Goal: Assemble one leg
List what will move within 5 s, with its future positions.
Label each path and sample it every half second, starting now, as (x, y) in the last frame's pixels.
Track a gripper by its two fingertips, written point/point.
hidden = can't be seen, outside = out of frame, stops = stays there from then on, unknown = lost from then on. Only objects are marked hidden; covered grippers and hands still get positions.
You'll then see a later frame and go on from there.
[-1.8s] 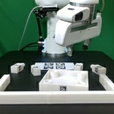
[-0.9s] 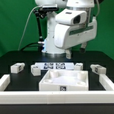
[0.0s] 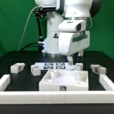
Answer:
white square tabletop: (65, 81) (65, 81) (65, 81) (65, 81) (64, 81) (63, 82) (66, 84) (67, 84) (73, 85) (80, 85) (83, 85)
gripper: (72, 65)/(79, 61) (72, 69)/(75, 64) (69, 75)/(72, 70) (69, 79)/(72, 72) (70, 76)/(71, 75) (70, 76)/(71, 75) (67, 76)/(66, 76) (67, 77)/(67, 76) (75, 77)/(75, 77) (81, 78)/(81, 77) (81, 78)/(81, 77)

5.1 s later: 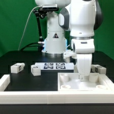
gripper: (81, 79)/(80, 76) (82, 81)/(80, 74) (85, 75)/(83, 69) (88, 67)/(89, 62) (84, 67)/(92, 63) (92, 66)/(105, 64) (91, 64)/(105, 62) (92, 65)/(105, 64) (90, 69)/(103, 67) (92, 70)/(103, 69) (95, 70)/(100, 69)

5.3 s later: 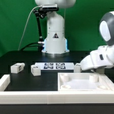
white table leg with tags: (97, 69) (97, 57) (101, 57) (105, 57) (108, 58) (105, 59) (102, 61) (103, 66) (104, 70) (105, 73) (104, 74)
gripper: (94, 69)/(100, 68) (93, 57)/(99, 56) (96, 59)/(102, 58) (98, 60)/(105, 59) (105, 58)/(111, 57) (99, 59)/(106, 58) (97, 60)/(104, 59) (97, 66)/(104, 65) (99, 72)/(107, 71) (100, 73)/(107, 72) (98, 74)/(106, 73)

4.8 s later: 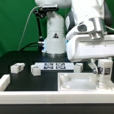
white table leg with tags: (104, 73) (103, 74) (102, 75) (101, 76) (101, 76) (101, 76) (101, 76) (101, 76) (103, 76) (103, 76) (102, 77)
gripper: (99, 73)/(107, 73) (98, 75)/(105, 74) (98, 76)/(105, 75) (94, 77)/(109, 75) (93, 77)/(110, 75) (93, 72)/(109, 71) (92, 76)/(109, 72) (95, 74)/(110, 70) (99, 73)/(107, 71) (100, 73)/(109, 73) (100, 73)/(109, 75)

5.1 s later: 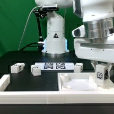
gripper: (100, 74)/(108, 75) (103, 73)/(108, 76) (98, 72)/outside (95, 74)/outside (93, 76)/(113, 72) (99, 75)/(108, 73) (97, 74)/(107, 74) (97, 74)/(106, 75) (98, 73)/(102, 76) (103, 73)/(103, 76) (104, 72)/(103, 76)

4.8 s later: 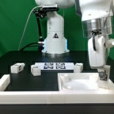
gripper: (103, 73)/(103, 76) (102, 71)/(104, 77) (97, 71)/(111, 76) (94, 71)/outside (92, 73)/outside (98, 72)/(108, 72) (98, 72)/(107, 73) (101, 72)/(106, 74) (104, 72)/(105, 74) (106, 72)/(103, 75) (107, 72)/(102, 77)

